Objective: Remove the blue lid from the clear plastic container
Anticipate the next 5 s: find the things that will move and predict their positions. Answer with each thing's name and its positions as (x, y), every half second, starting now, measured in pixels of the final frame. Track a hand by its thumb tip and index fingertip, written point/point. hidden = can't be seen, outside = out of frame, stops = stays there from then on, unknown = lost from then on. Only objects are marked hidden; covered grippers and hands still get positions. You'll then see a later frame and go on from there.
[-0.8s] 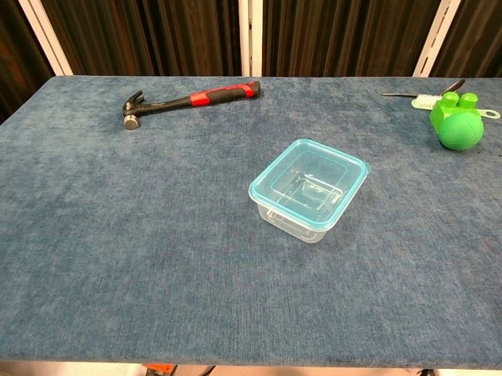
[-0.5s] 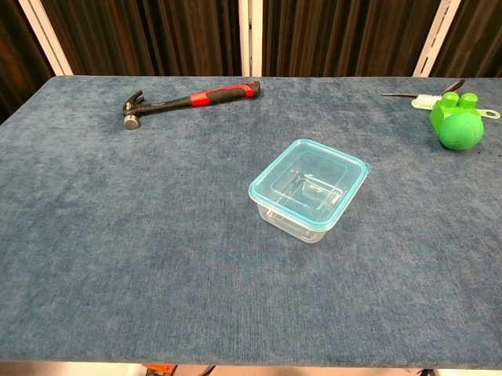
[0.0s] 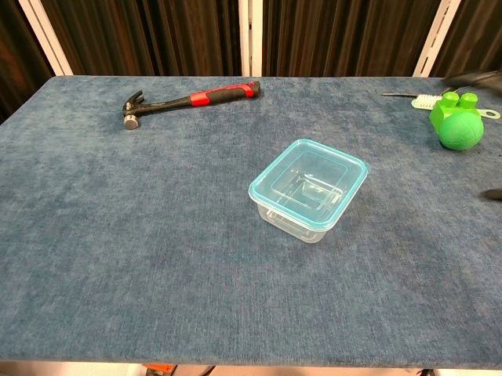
clear plastic container: (307, 193) (296, 189) (270, 181) (264, 179) (230, 179) (213, 178) (211, 178) (211, 177) (211, 177) (213, 175) (221, 179)
translucent blue lid: (309, 183) (297, 179) (270, 169) (264, 168) (230, 168) (213, 167) (211, 167) (211, 166) (211, 166) (213, 164) (221, 168)
left robot hand: outside outside outside outside outside (0, 149)/(52, 75) (107, 186)/(174, 108) (163, 199)/(223, 125) (191, 203)/(238, 133) (187, 202)/(230, 137) (197, 205)/(236, 145)
right robot hand: (481, 194)/(445, 81) (322, 211)/(271, 117) (270, 211)/(212, 115) (346, 170)/(304, 77) (294, 174)/(252, 85) (324, 149)/(281, 51) (446, 114)/(454, 8) (464, 134)/(457, 20) (450, 164)/(414, 44) (406, 182)/(367, 66) (305, 202)/(263, 86)

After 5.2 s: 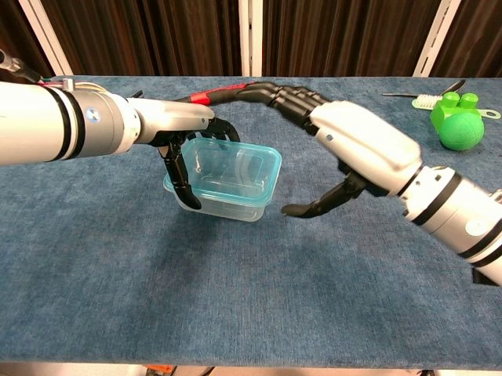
clear plastic container: (224, 180) (227, 184) (226, 185) (226, 185) (226, 184) (226, 181) (231, 187) (228, 182) (229, 188) stops
translucent blue lid: (224, 170) (227, 172) (226, 172) (226, 170) (226, 167) (226, 166) (231, 166) (228, 157) (227, 148) (238, 114) (323, 99)
left robot hand: (200, 208)/(238, 146) (206, 213)/(243, 150) (205, 215)/(243, 152) (205, 215)/(242, 151) (205, 215)/(241, 149) (202, 214)/(238, 143) (202, 220)/(245, 146) (199, 218)/(242, 139) (188, 207)/(233, 127) (156, 184)/(194, 105) (70, 151)/(90, 70)
right robot hand: (282, 210)/(235, 96) (259, 225)/(208, 117) (254, 212)/(206, 97) (254, 206)/(207, 93) (258, 199)/(214, 105) (262, 192)/(242, 146) (263, 185)/(252, 149) (253, 169)/(253, 160) (256, 163)/(256, 154) (278, 132)/(277, 120) (356, 113)/(348, 79)

